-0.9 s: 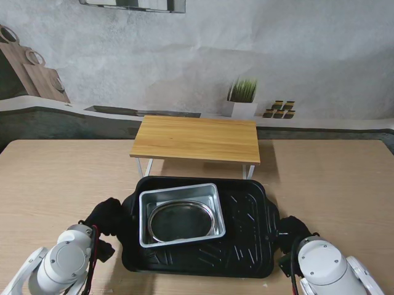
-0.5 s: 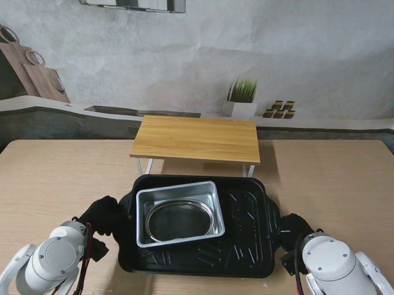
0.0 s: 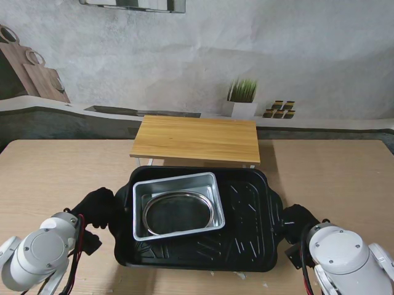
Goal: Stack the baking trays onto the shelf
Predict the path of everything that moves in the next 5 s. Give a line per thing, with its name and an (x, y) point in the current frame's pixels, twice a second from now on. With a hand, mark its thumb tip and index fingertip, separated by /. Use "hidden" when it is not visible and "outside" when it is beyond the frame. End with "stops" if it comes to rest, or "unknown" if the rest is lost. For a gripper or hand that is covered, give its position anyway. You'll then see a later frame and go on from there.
large black baking tray: (196, 219) (195, 203) (194, 185) (193, 173) (193, 157) (191, 143) (191, 132) (196, 125) stops
rectangular silver pan: (179, 206) (176, 201) (172, 199) (173, 186) (173, 170) (171, 153) (172, 140) (178, 132) (177, 128) stops
oval steel dish: (179, 213) (177, 209) (174, 206) (175, 193) (175, 178) (173, 161) (173, 149) (180, 141) (179, 138) stops
left hand: (126, 209)/(119, 201) (122, 194)/(116, 186) (121, 177)/(115, 168) (122, 165)/(115, 156) (124, 151)/(117, 143) (125, 134)/(118, 126) (127, 121)/(121, 114) (135, 116)/(129, 110) (138, 113)/(132, 108) stops
right hand: (272, 229)/(278, 216) (274, 212)/(279, 198) (272, 196)/(278, 181) (271, 181)/(277, 168) (268, 165)/(273, 152) (262, 149)/(266, 137) (260, 138)/(264, 126) (263, 129)/(267, 119) (261, 127)/(265, 117) (260, 127)/(263, 118) (259, 128)/(262, 119)

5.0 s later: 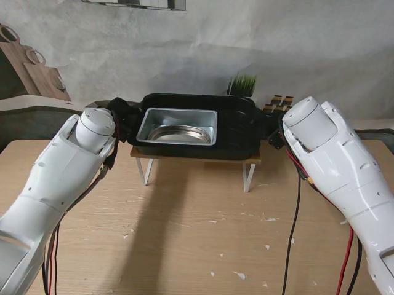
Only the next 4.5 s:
left hand: (139, 111)/(133, 107) (127, 124)/(135, 106) (118, 104)/(113, 97) (111, 133)/(109, 117) (124, 183)/(125, 157) (160, 220)/(164, 187) (171, 221)/(172, 193) (176, 220)/(176, 194) stops
right hand: (259, 128)/(262, 119) (266, 127)/(267, 119) (280, 132)/(292, 128) (264, 151)/(272, 140) (232, 180)/(238, 161) (200, 208)/(202, 178) (193, 218)/(195, 186) (194, 224)/(194, 192) stops

